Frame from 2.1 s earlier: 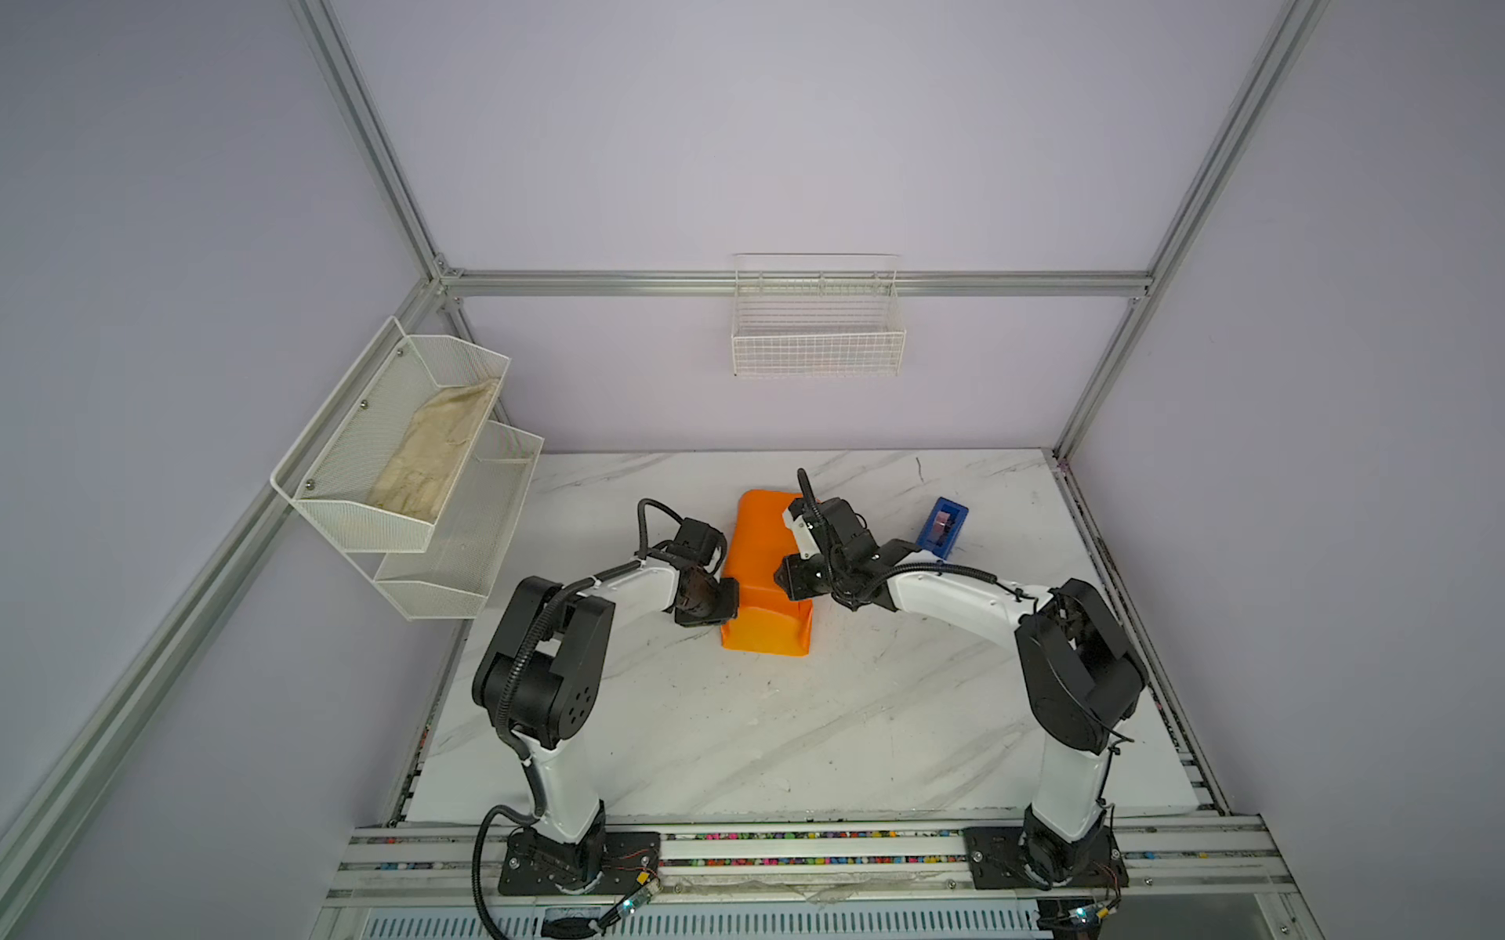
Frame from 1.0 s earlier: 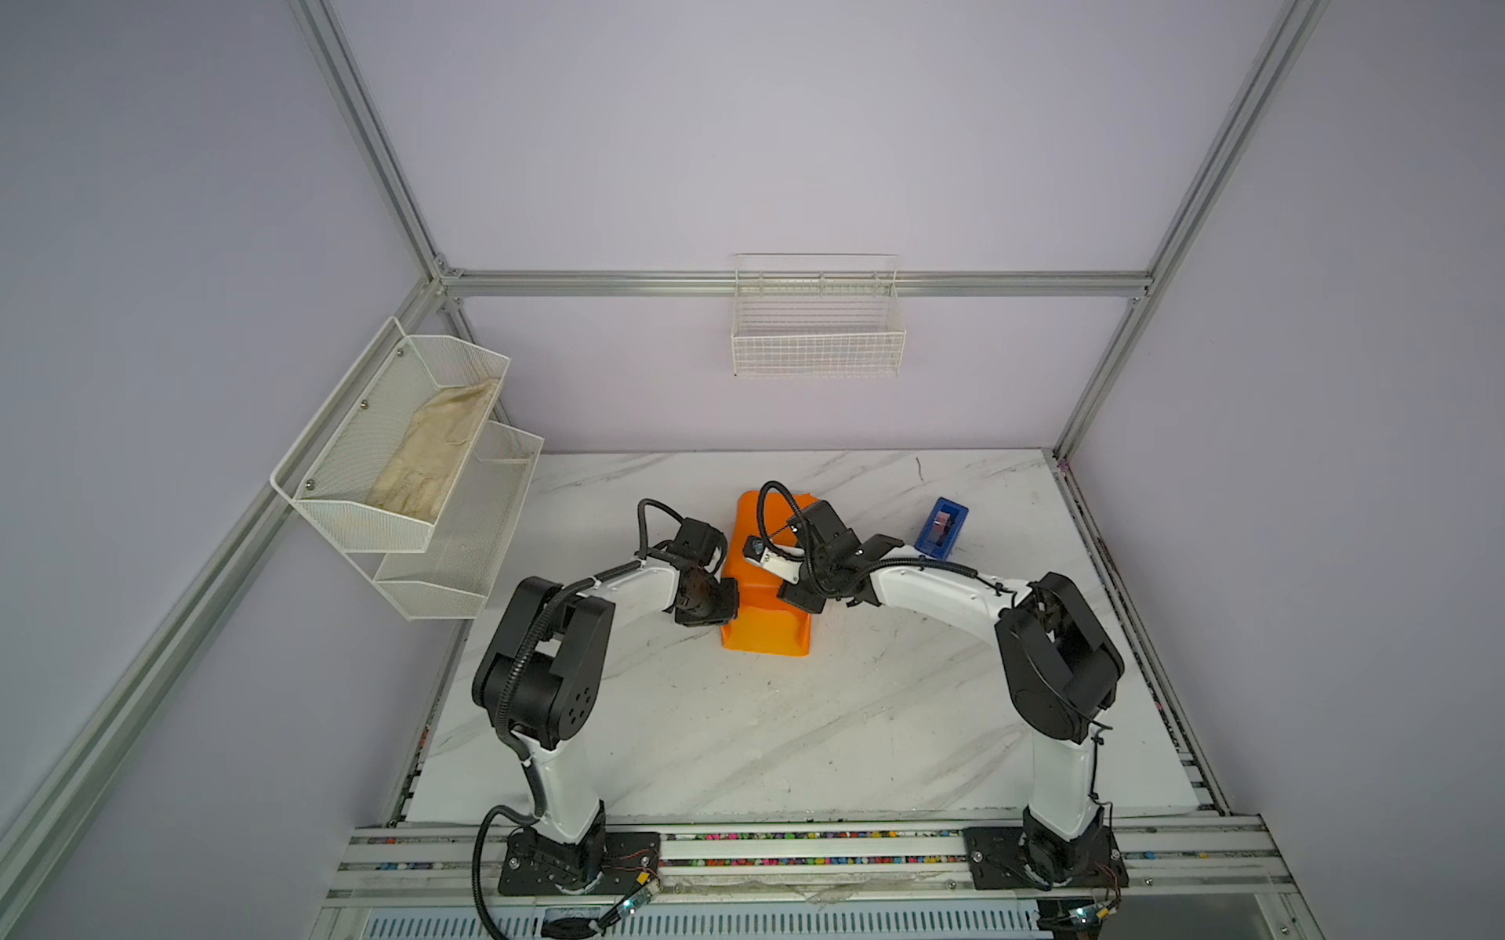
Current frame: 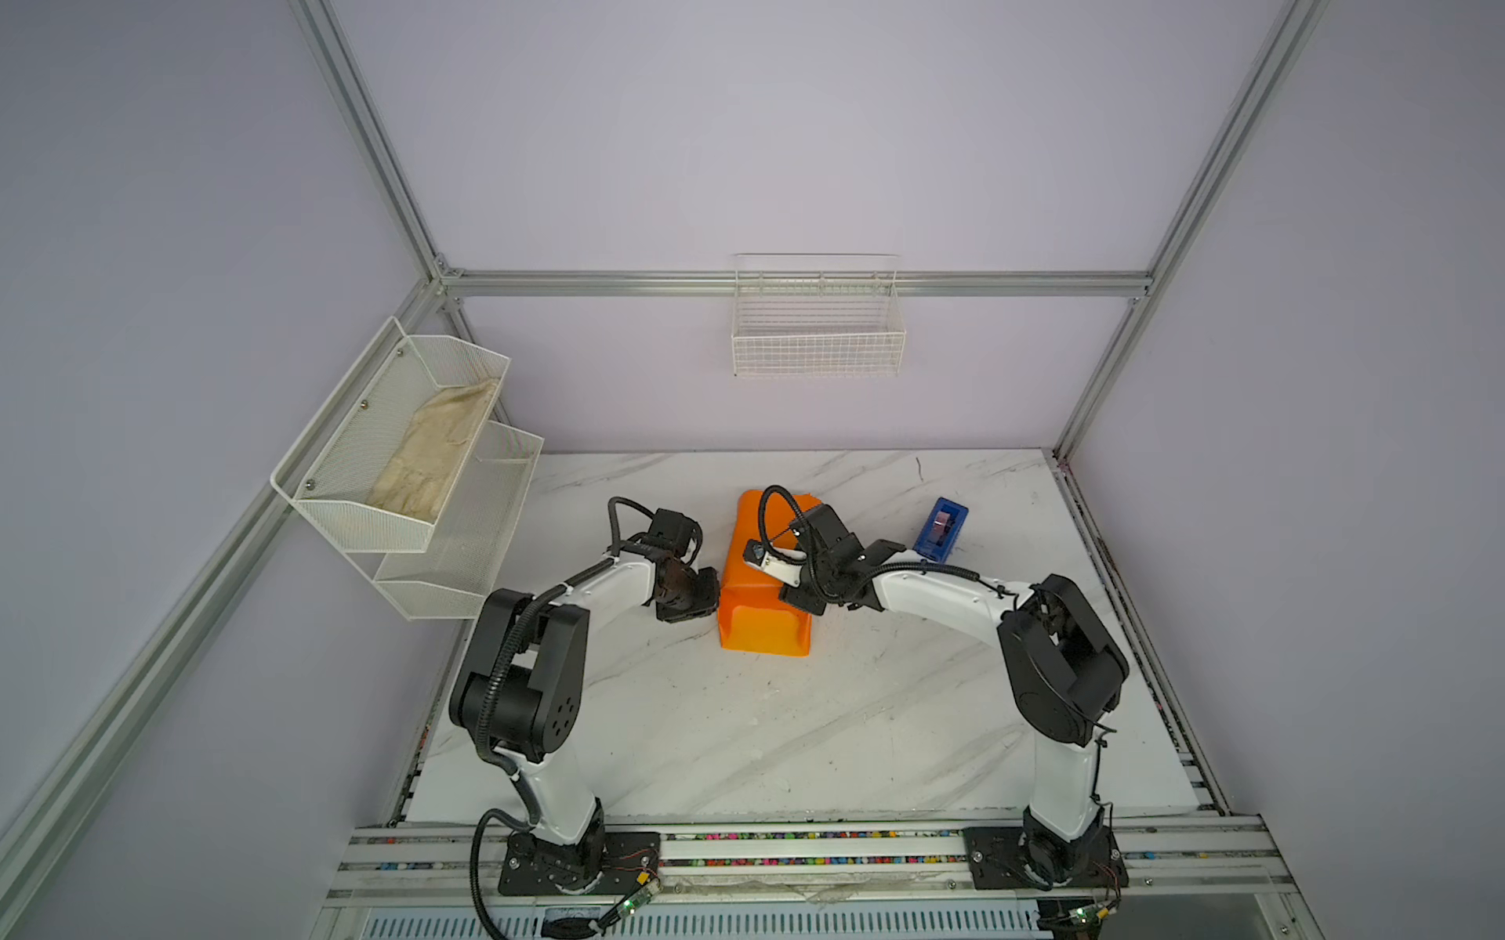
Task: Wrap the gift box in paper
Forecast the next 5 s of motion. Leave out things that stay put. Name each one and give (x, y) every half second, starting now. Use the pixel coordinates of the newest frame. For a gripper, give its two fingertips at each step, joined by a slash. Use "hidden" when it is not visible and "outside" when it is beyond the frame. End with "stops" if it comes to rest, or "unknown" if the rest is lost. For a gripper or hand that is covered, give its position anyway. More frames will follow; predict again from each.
robot's left gripper: (710, 608)/(716, 607) (734, 600)/(737, 599) (748, 618)/(751, 616) stops
robot's right gripper: (782, 594)/(791, 567) (782, 595)/(791, 568) (782, 595)/(791, 568) (781, 595)/(791, 567) (768, 586)/(775, 578) (751, 622)/(751, 622) (758, 602)/(759, 602) (787, 600)/(788, 600) (819, 619)/(820, 619) (830, 606)/(833, 606) (806, 590)/(827, 588)

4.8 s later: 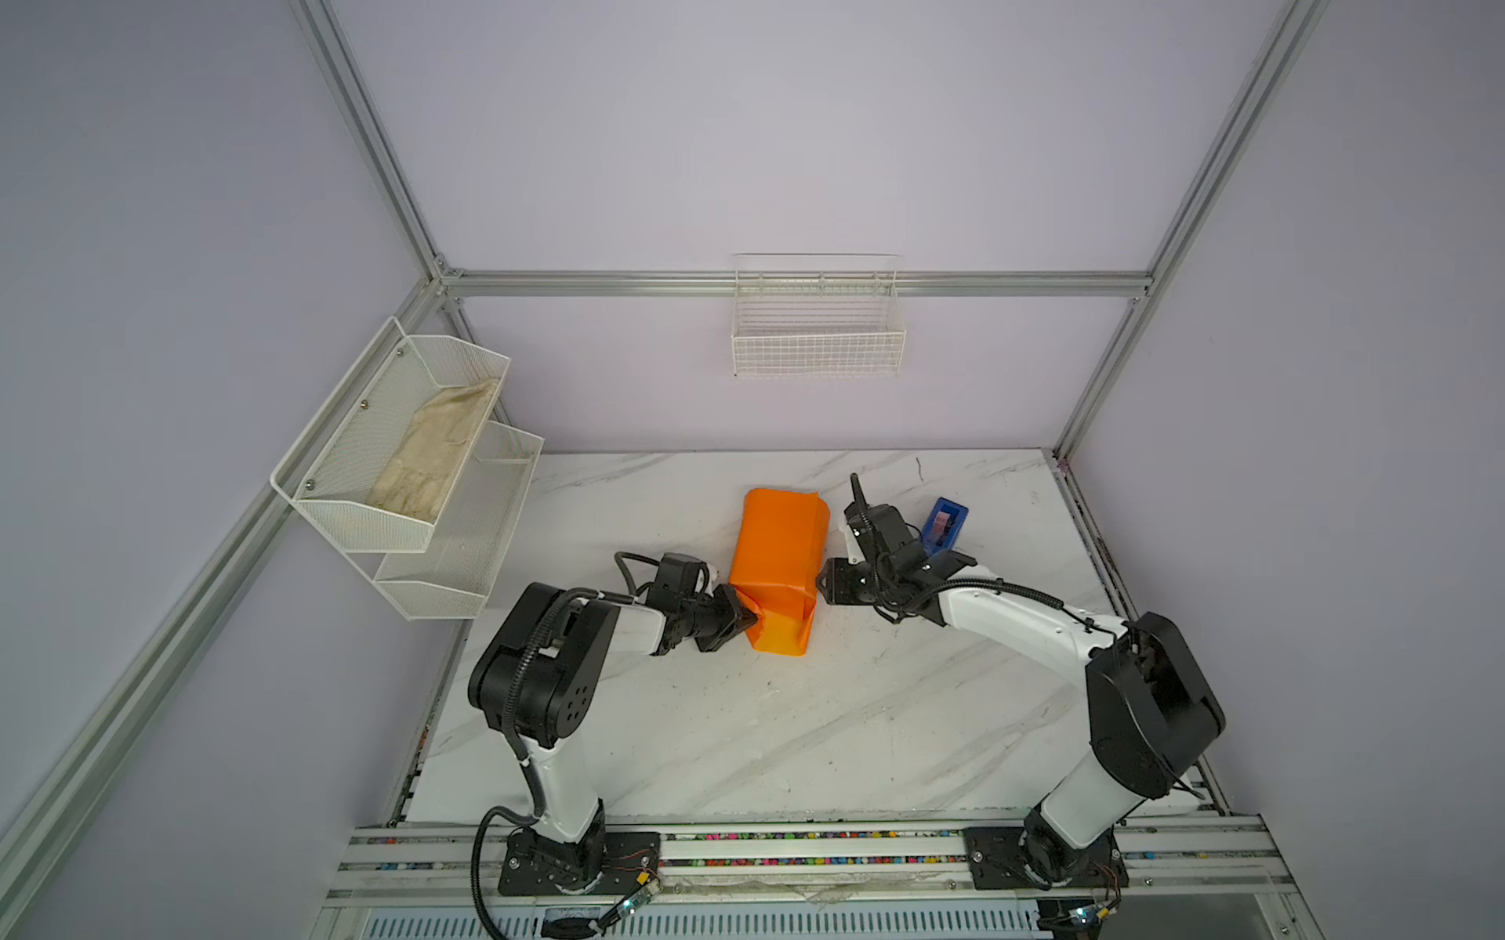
robot's right gripper: (816, 582)/(836, 583) (800, 605)/(816, 603) (809, 602)/(810, 602) (827, 598)/(840, 597) (810, 627)/(811, 627) (795, 622)/(795, 622) (784, 607)/(785, 607) (781, 611)/(782, 612) (780, 613)/(781, 613) (777, 614)/(778, 614) (768, 614)/(768, 614)

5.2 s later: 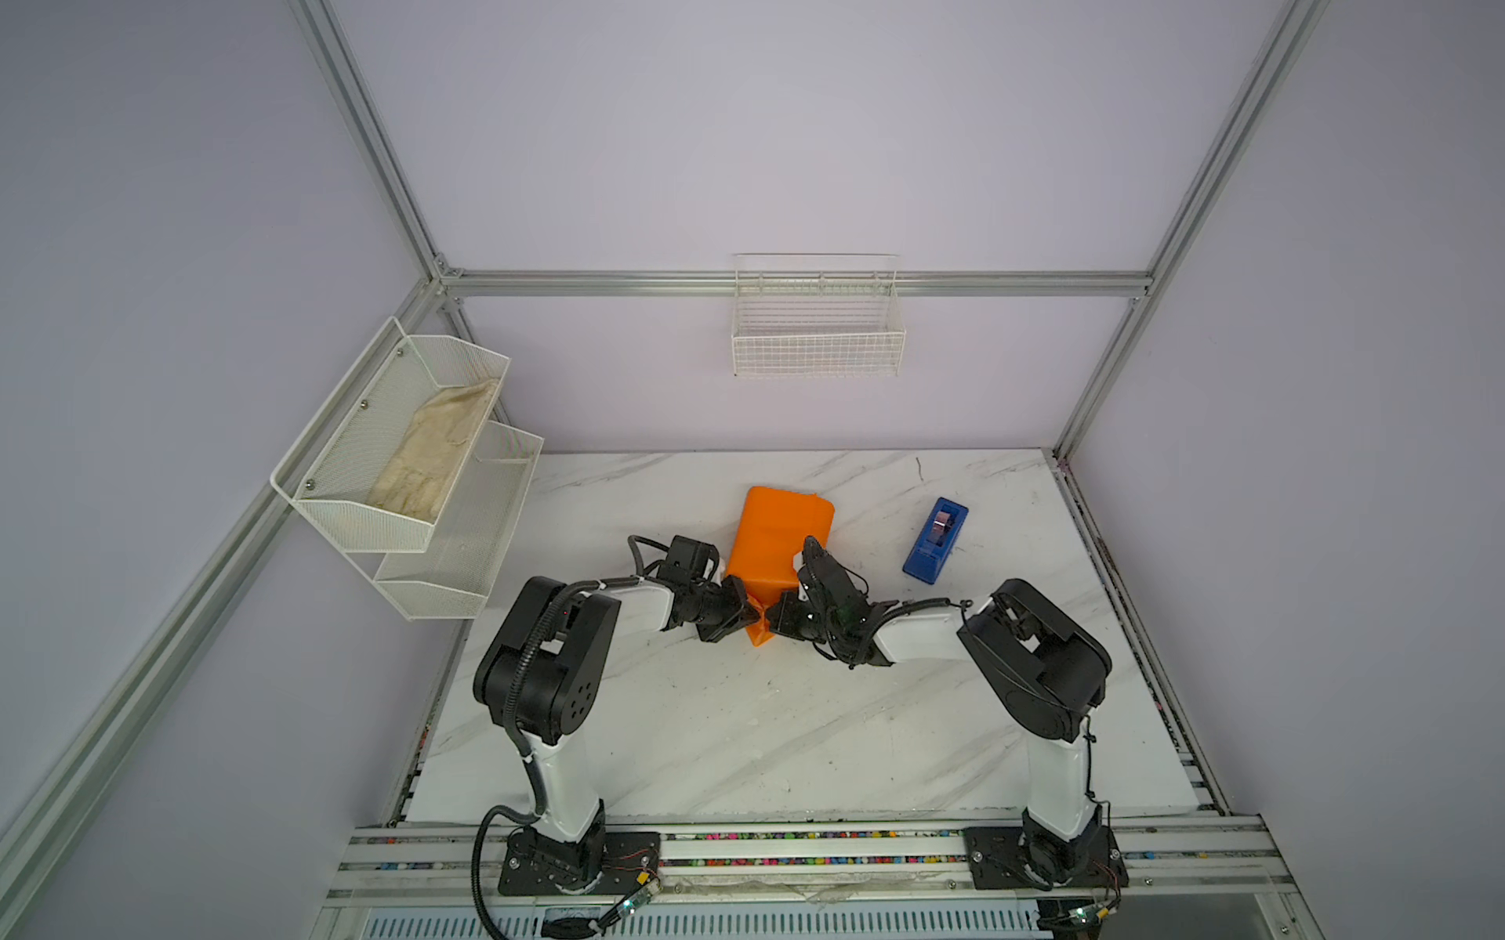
robot's left gripper: (757, 617)/(759, 615) (759, 619)/(761, 617) (759, 619)/(761, 617) (758, 619)/(762, 615) (759, 619)/(762, 616) (759, 619)/(762, 616) (759, 619)/(762, 617) (759, 619)/(762, 617) (759, 619)/(762, 617) (753, 615)/(759, 611) (767, 538)/(773, 536)
robot's right gripper: (766, 614)/(767, 614) (779, 613)/(780, 613) (779, 632)/(780, 633) (771, 621)/(772, 622) (772, 622)/(773, 623) (775, 634)/(785, 643) (765, 625)/(771, 636) (771, 622)/(777, 633) (779, 624)/(781, 628) (783, 629)/(784, 630) (801, 659)/(802, 660)

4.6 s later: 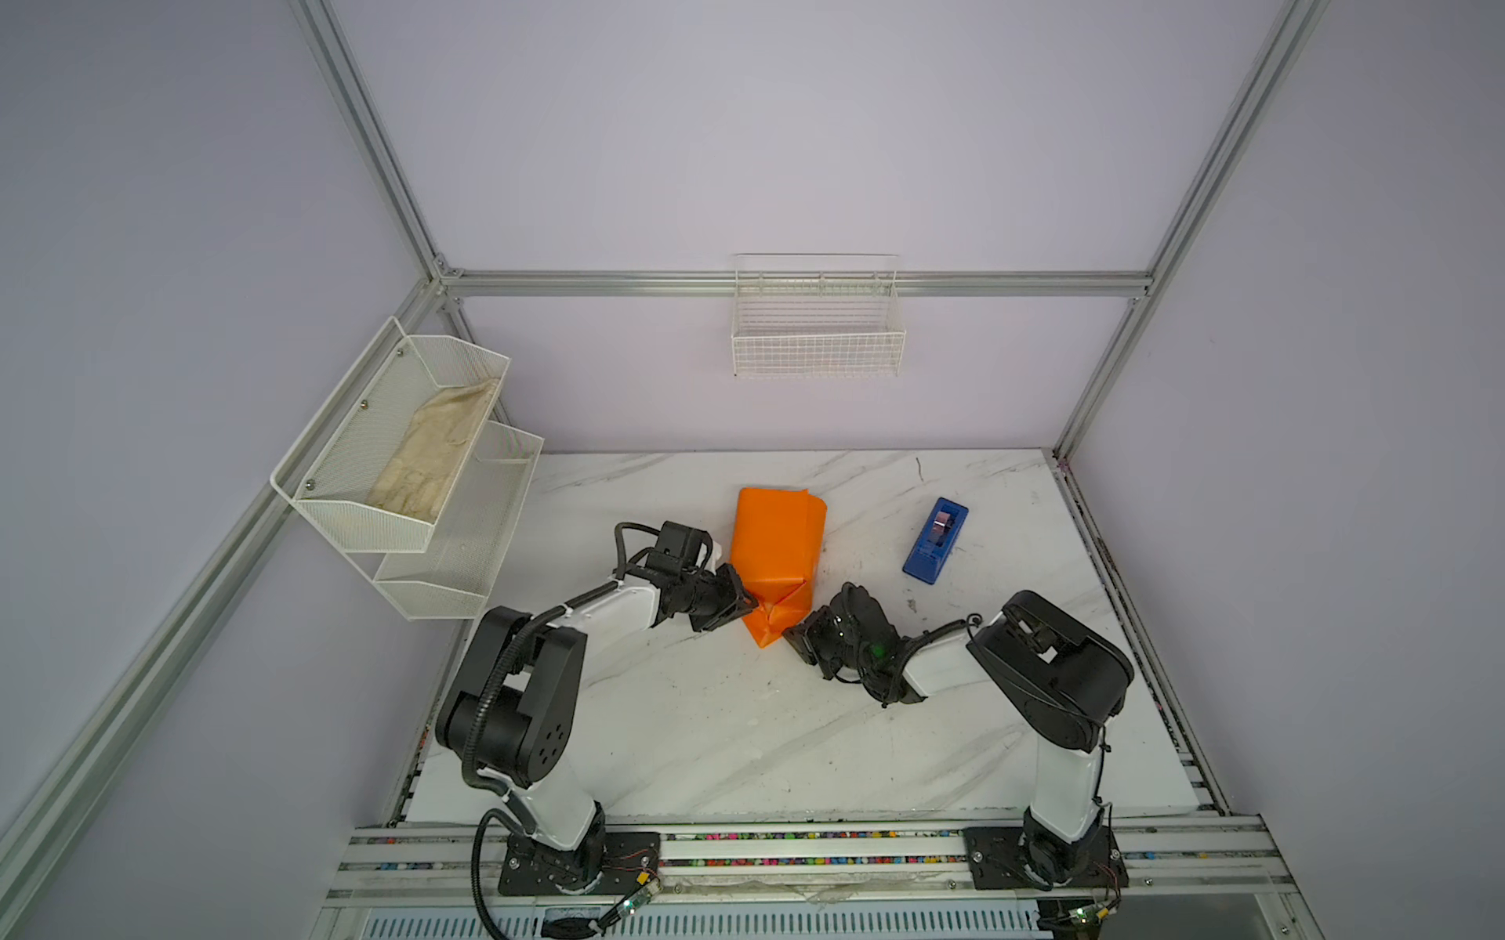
robot's left gripper: (752, 607)/(757, 602) (772, 537)/(777, 535) (767, 572)/(771, 571) (765, 572)/(769, 571) (765, 572)/(768, 571) (765, 573)/(768, 572) (775, 582)/(778, 582) (776, 583)/(781, 583) (742, 526)/(768, 538) (739, 538)/(768, 588) (761, 563)/(770, 622)
robot's right gripper: (787, 633)/(787, 634) (801, 660)/(801, 661) (783, 629)/(791, 643) (777, 623)/(782, 631) (779, 620)/(783, 629) (788, 631)/(788, 632) (804, 624)/(804, 625) (806, 607)/(806, 608) stops

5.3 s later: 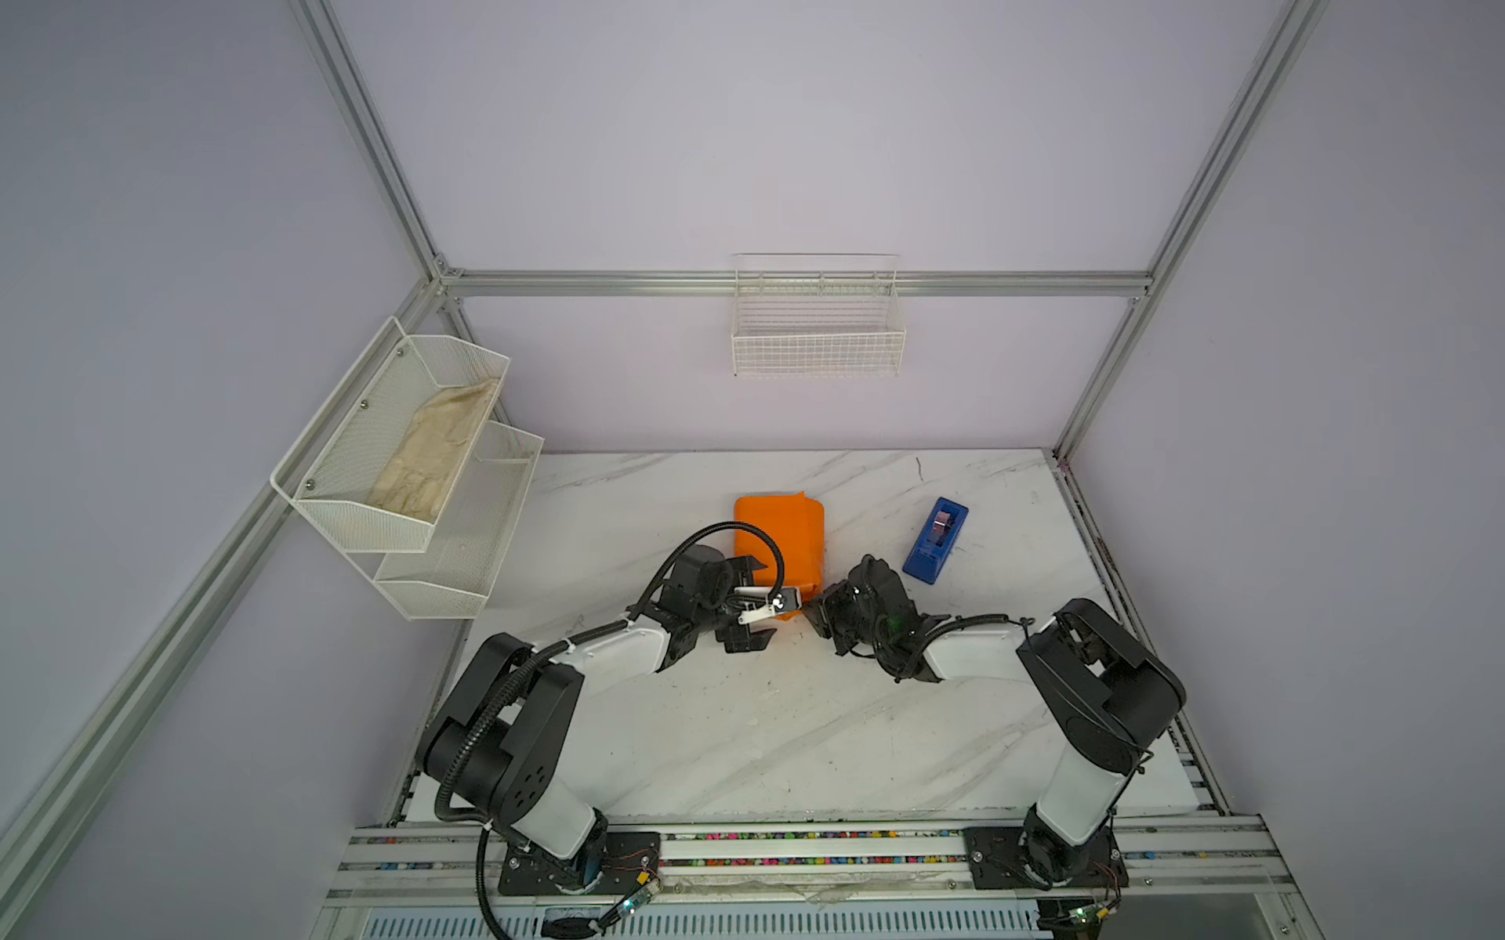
robot's left gripper: (765, 569)/(773, 627) (765, 563)/(776, 618) (760, 557)/(774, 611) (758, 560)/(771, 607) stops
robot's right gripper: (804, 605)/(804, 606) (804, 605)/(805, 606) (801, 604)/(802, 605) (808, 597)/(812, 608) (810, 627)/(810, 628) (783, 598)/(784, 599) (781, 594)/(782, 595) (781, 594)/(782, 594) (791, 581)/(791, 582) (930, 516)/(933, 523) (934, 538)/(938, 549)

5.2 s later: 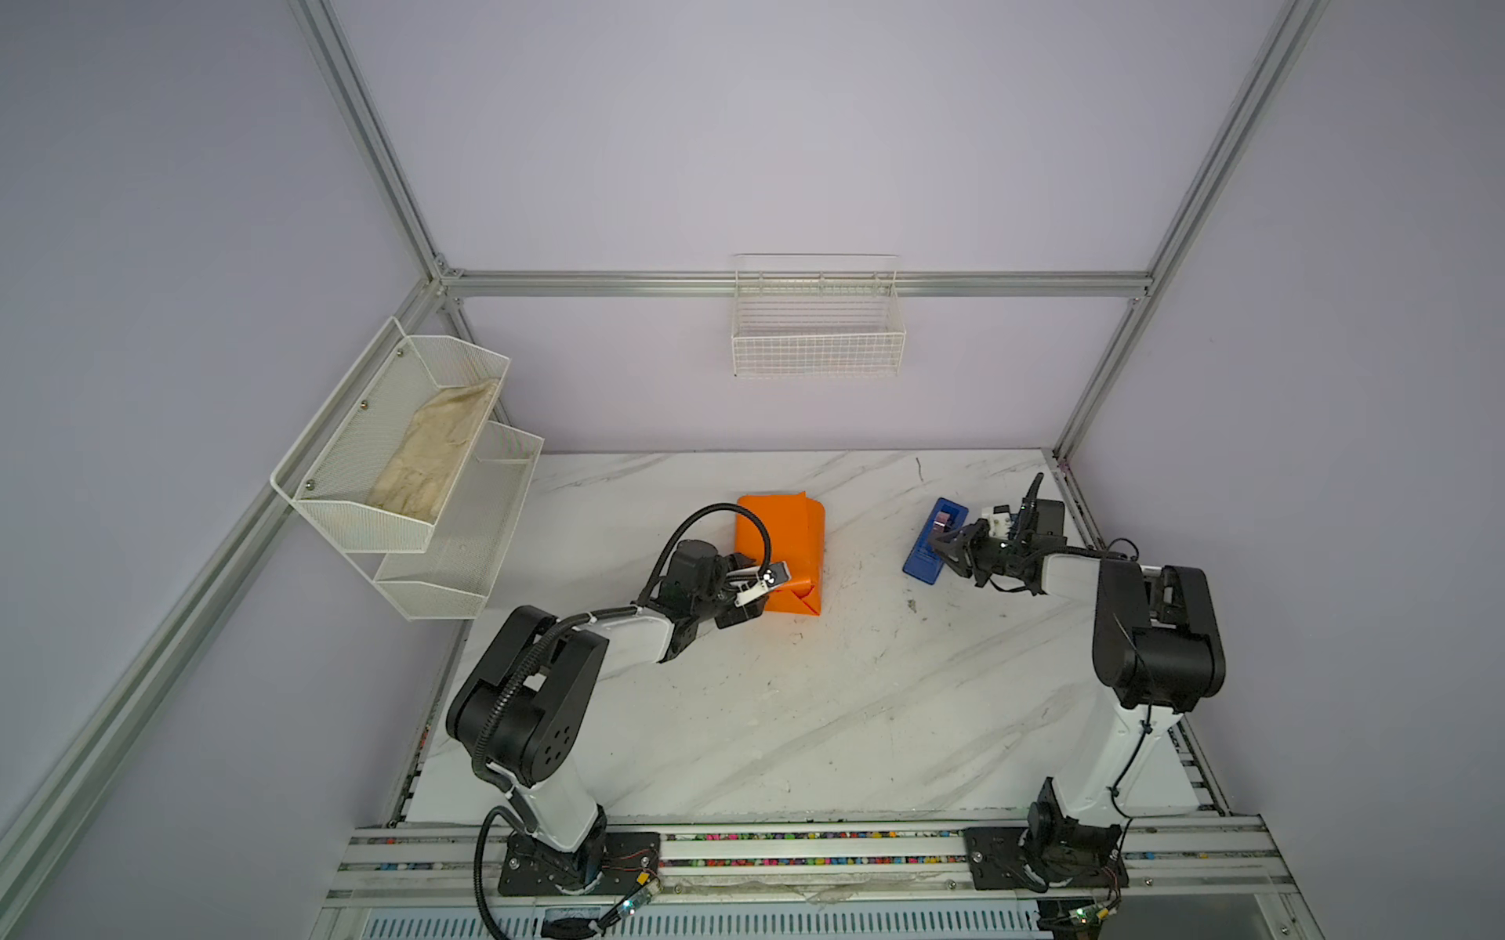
robot's right gripper: (929, 539)/(932, 548) (928, 538)/(928, 539) (906, 570)/(906, 571) (924, 599)/(924, 600) (885, 568)/(886, 569) (796, 579)/(797, 580) (771, 592)/(771, 593) stops

